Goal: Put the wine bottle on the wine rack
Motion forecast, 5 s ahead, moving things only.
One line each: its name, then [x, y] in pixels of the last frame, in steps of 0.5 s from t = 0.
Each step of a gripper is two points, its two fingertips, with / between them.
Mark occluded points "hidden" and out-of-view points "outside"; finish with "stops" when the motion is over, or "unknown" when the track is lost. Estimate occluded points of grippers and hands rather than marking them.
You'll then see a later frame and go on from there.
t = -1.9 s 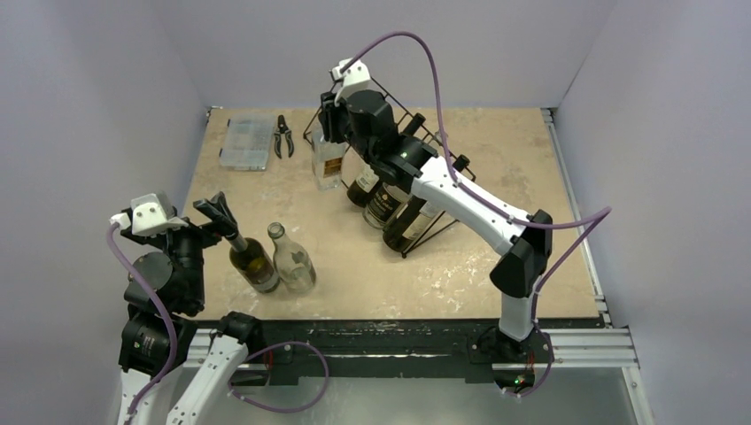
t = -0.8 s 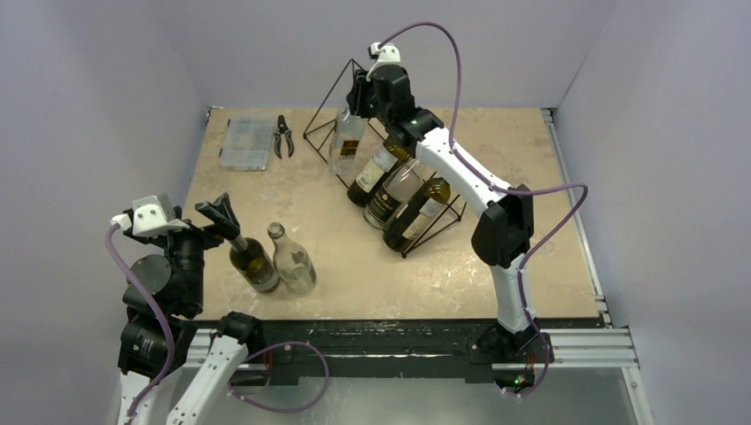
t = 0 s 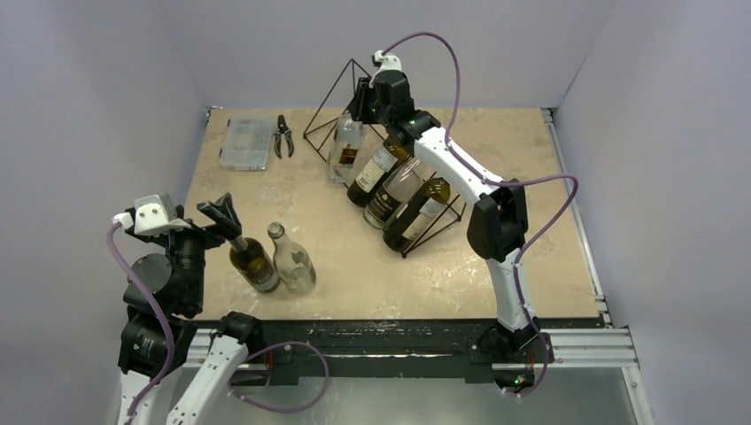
square clear bottle with label: [349, 144] [353, 148] [355, 148] [359, 147] [362, 146] stops
robot's right gripper: [351, 106]/[361, 106] [357, 108]/[366, 108] [359, 105]/[372, 106] [365, 101]/[381, 100] [364, 100]/[394, 99] [367, 99]/[401, 99] [375, 95]/[412, 94] [330, 177]/[364, 160] [316, 241]/[339, 210] [289, 247]/[310, 215] [269, 255]/[292, 230]

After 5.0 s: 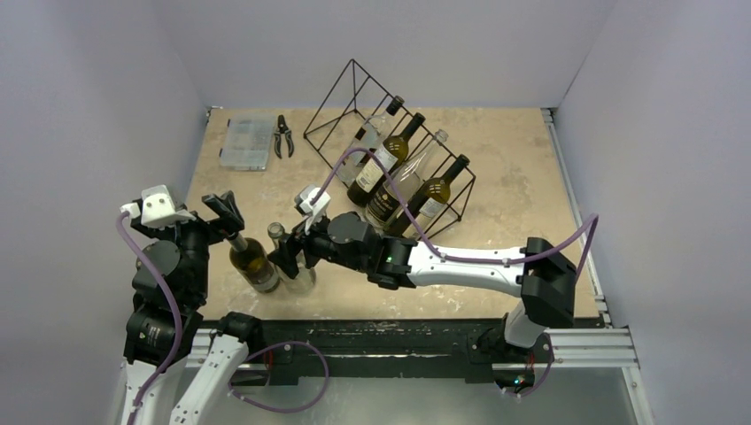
round clear glass bottle: [291, 261] [290, 261] [290, 262] [290, 262] [294, 262] [300, 248] [308, 173] [314, 134] [318, 125] [325, 124] [331, 122]
robot's right gripper: [269, 255]/[293, 230] [266, 259]/[287, 238] [265, 255]/[285, 237] [266, 254]/[284, 237] [272, 254]/[290, 238] [279, 235]/[297, 221] [294, 147]/[314, 140] [302, 106]/[321, 102] [307, 99]/[325, 96] [314, 97]/[332, 95] [324, 93]/[342, 91]

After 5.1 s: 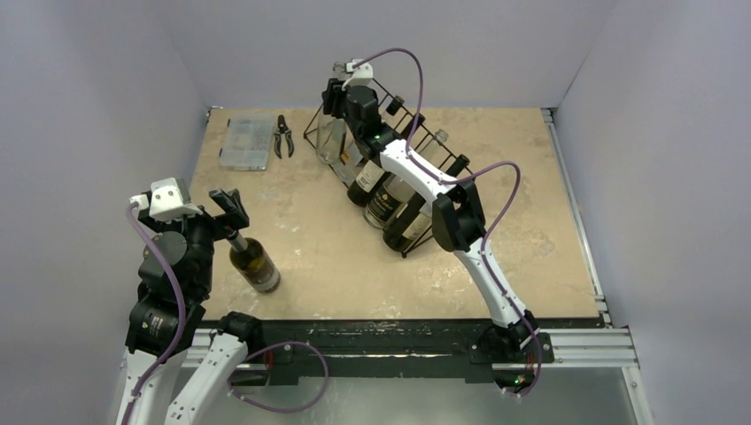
robot's left gripper: [191, 201]/[235, 189] [191, 201]/[235, 189] [191, 201]/[235, 189] [191, 201]/[236, 189] [192, 201]/[236, 189] [193, 200]/[237, 189] [194, 200]/[238, 188] [196, 198]/[240, 187] [189, 208]/[236, 200] [206, 252]/[249, 242] [214, 244]/[249, 237]
robot's right gripper: [325, 92]/[342, 91] [325, 94]/[342, 94] [326, 88]/[347, 87] [336, 79]/[361, 78] [341, 74]/[370, 73] [349, 72]/[379, 71] [350, 68]/[382, 67] [356, 51]/[392, 51] [314, 145]/[346, 129] [336, 188]/[365, 168] [344, 202]/[372, 182]

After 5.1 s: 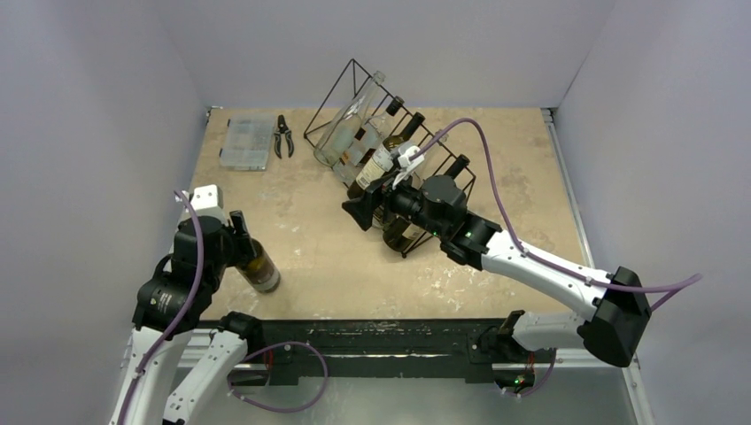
dark green wine bottle: [252, 262] [250, 262] [258, 240] [265, 184] [274, 143] [288, 121] [297, 116] [305, 115] [309, 115] [312, 113] [317, 111]
robot's left gripper: [220, 241]/[247, 236] [233, 241]/[244, 239] [242, 216]/[254, 214] [250, 161]/[262, 160] [257, 117]/[269, 116] [275, 86]/[286, 86] [290, 79]/[300, 79] [297, 83]/[307, 83] [301, 81]/[310, 81] [305, 77]/[314, 77] [314, 74]/[325, 75]
robot's right gripper: [344, 203]/[370, 183] [340, 209]/[364, 189] [347, 210]/[373, 192] [388, 193]/[421, 181] [402, 193]/[436, 184] [407, 193]/[443, 185] [416, 189]/[454, 182] stops

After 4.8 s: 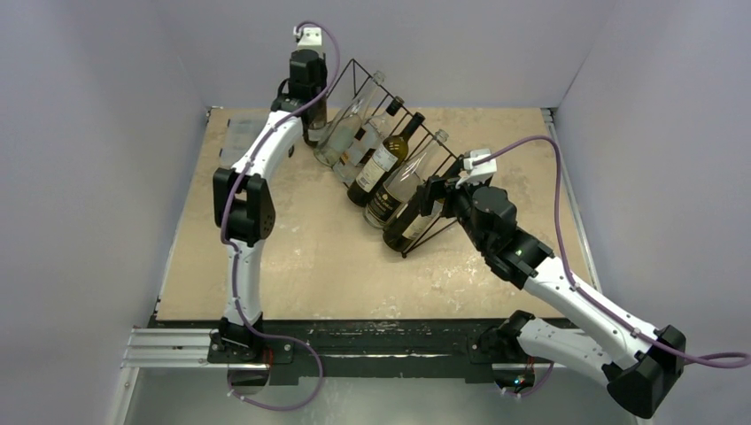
dark green wine bottle: [315, 112] [321, 110] [324, 109] [327, 108] stops
robot's left gripper: [308, 75]/[317, 75] [319, 75]/[330, 76] [320, 73]/[343, 73] [328, 70]/[354, 71] [336, 70]/[362, 72] [337, 78]/[366, 79] [328, 79]/[359, 80] [294, 69]/[330, 67] [260, 121]/[299, 124] [185, 175]/[233, 180] [111, 212]/[169, 212]
robot's right gripper: [419, 186]/[456, 179] [420, 185]/[456, 178] [418, 186]/[454, 179] [417, 187]/[452, 180] [416, 187]/[451, 180] [416, 186]/[451, 179] [415, 186]/[450, 179] [425, 184]/[460, 177] [445, 184]/[481, 178] [479, 171]/[520, 167] [563, 157]/[605, 161]

